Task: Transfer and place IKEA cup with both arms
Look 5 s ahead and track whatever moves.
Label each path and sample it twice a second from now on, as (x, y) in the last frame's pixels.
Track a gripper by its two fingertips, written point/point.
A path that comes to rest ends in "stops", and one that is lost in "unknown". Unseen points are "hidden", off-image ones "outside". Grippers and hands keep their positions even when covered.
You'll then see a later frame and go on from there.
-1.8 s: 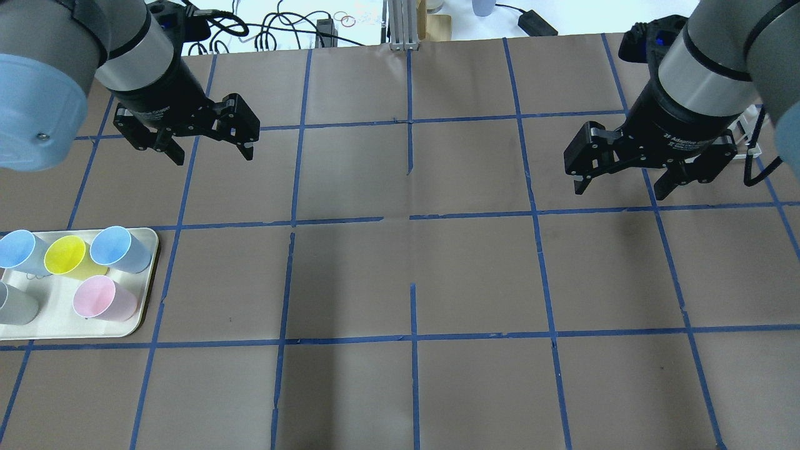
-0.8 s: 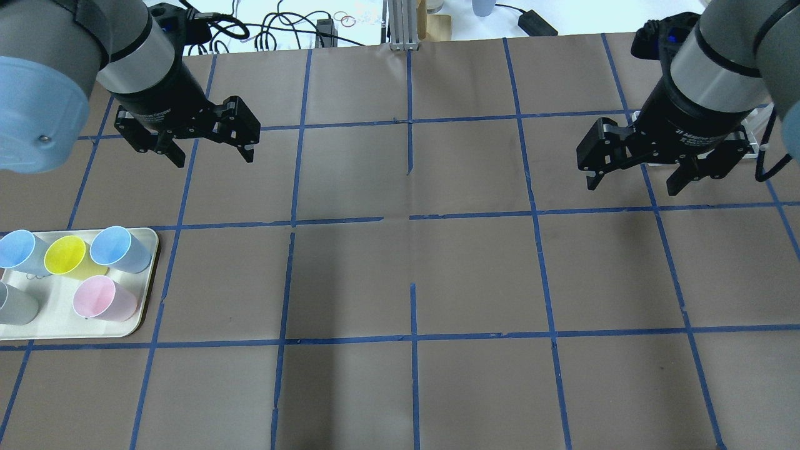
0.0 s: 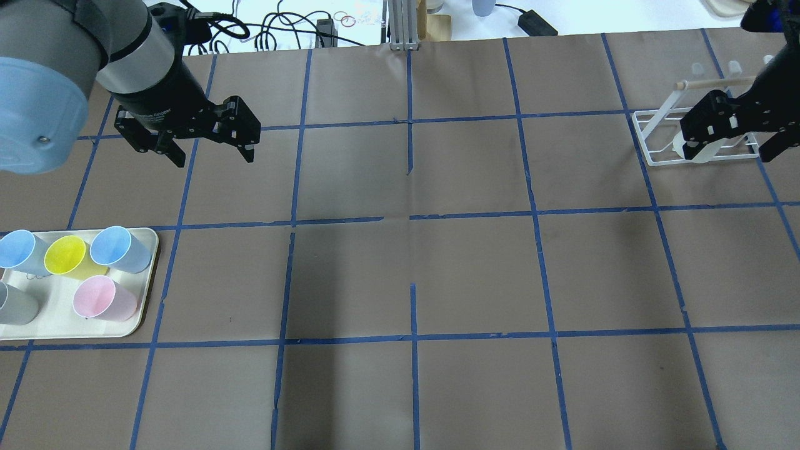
robot's right gripper: (689, 152)/(760, 153) (712, 133)/(773, 128) (714, 129)/(769, 120) (708, 127)/(759, 119) (699, 131)/(748, 124) (691, 128)/(739, 121) (690, 127)/(738, 121) (693, 129)/(735, 123) (695, 130)/(731, 125) (697, 130)/(730, 125) (708, 119)/(743, 113)

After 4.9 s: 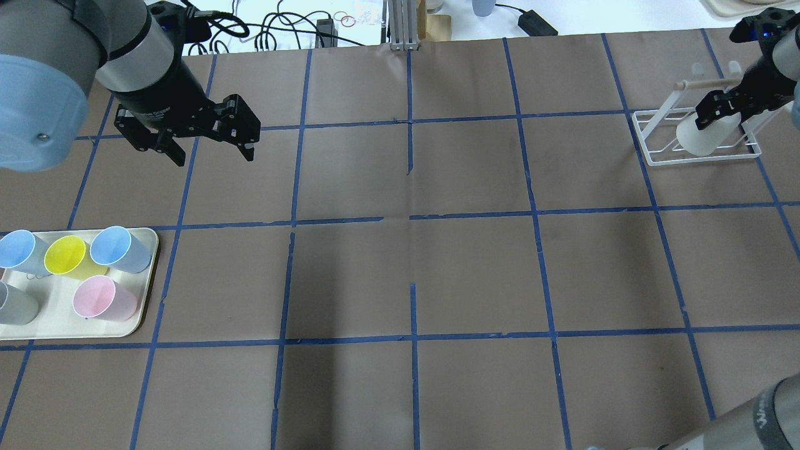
white plastic cup: (706, 131) (723, 120) (745, 114) (733, 102) (619, 100) (511, 76) (465, 38) (454, 36) (434, 51) (406, 66) (399, 67)
robot's left gripper: (186, 162)/(249, 157) (184, 164)/(245, 163) (199, 180)/(249, 174) (278, 156)/(310, 128) (341, 100)/(353, 49) (371, 92)/(380, 34) (374, 86)/(381, 23) (376, 70)/(379, 4) (376, 62)/outside (375, 59)/outside (387, 53)/(390, 22)
robot's right gripper: (704, 123)/(738, 117) (720, 110)/(756, 104) (741, 104)/(781, 96) (747, 91)/(791, 81) (607, 99)/(642, 92) (499, 62)/(524, 80) (478, 4)/(486, 49) (472, 15)/(472, 64) (449, 28)/(451, 79) (417, 45)/(422, 95) (413, 44)/(419, 95)

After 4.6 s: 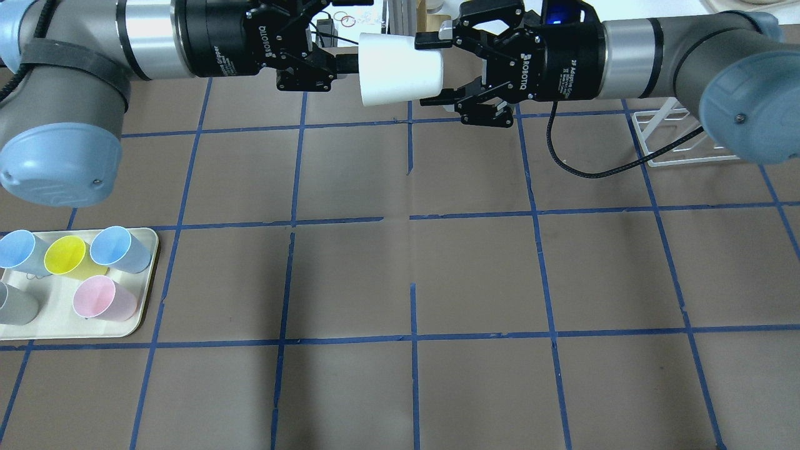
white plastic cup: (400, 69) (399, 66) (397, 63) (385, 69) (331, 105) (243, 144) (124, 186) (50, 227) (22, 262) (28, 285) (41, 296)
robot's left gripper: (376, 61)/outside (389, 47)/(391, 30) (389, 40)/(390, 36) (387, 41)/(388, 38) (350, 87)/(351, 85) (259, 135)/(261, 135) (129, 189)/(131, 189) (42, 238)/(43, 239) (12, 280)/(12, 281) (21, 301)/(21, 303) (44, 311)/(44, 313)
robot's right gripper: (415, 46)/(420, 96) (413, 44)/(419, 95) (414, 42)/(419, 94) (434, 19)/(440, 94) (511, 40)/(525, 104) (573, 105)/(611, 147) (631, 145)/(691, 171) (631, 160)/(700, 177) (597, 176)/(669, 188) (570, 192)/(641, 199) (575, 197)/(647, 200)

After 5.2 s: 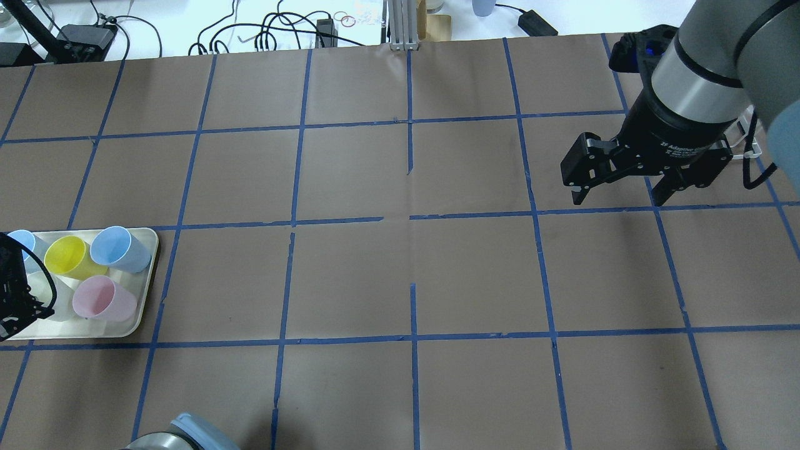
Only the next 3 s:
robot's left gripper: (47, 312)/(47, 314) (50, 310)/(52, 319) (24, 290)/(34, 325) (6, 248)/(29, 282) (60, 197)/(98, 220) (159, 182)/(216, 193) (218, 174)/(282, 175)

